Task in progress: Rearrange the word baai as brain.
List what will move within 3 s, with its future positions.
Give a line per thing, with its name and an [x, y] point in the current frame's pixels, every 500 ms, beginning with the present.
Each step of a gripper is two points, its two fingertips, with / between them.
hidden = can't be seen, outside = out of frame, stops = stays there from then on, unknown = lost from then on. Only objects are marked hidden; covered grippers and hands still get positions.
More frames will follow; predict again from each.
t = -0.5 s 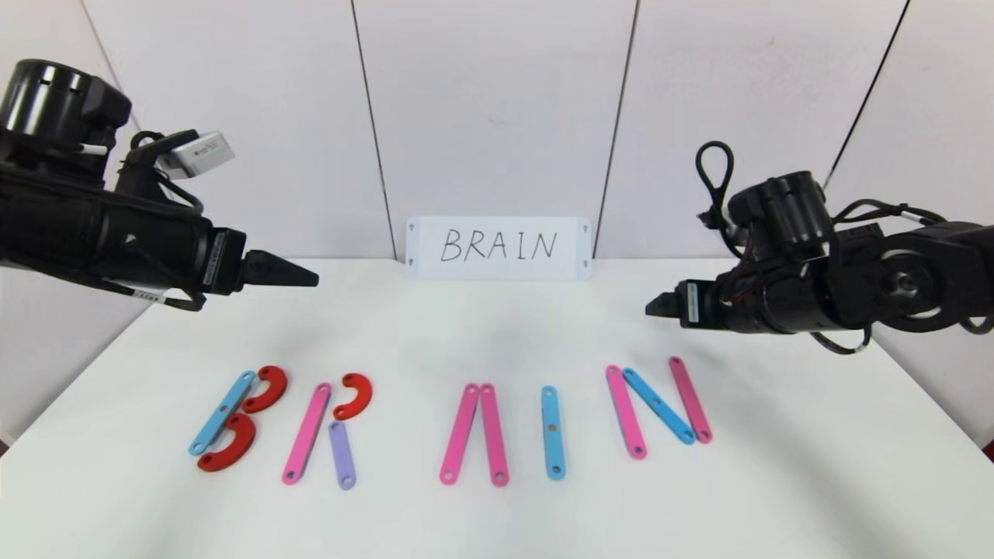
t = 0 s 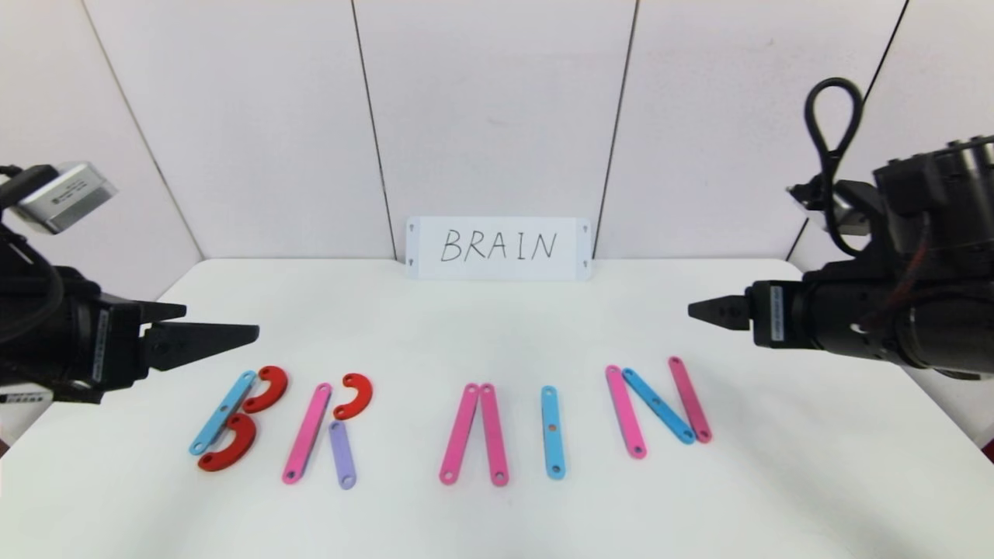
robot's left gripper: [175, 316]/[242, 333] [28, 397]/[117, 434] outside/[30, 549] outside outside outside outside
robot's right gripper: [706, 309]/[790, 312] [855, 368]/[949, 363] outside outside outside outside outside

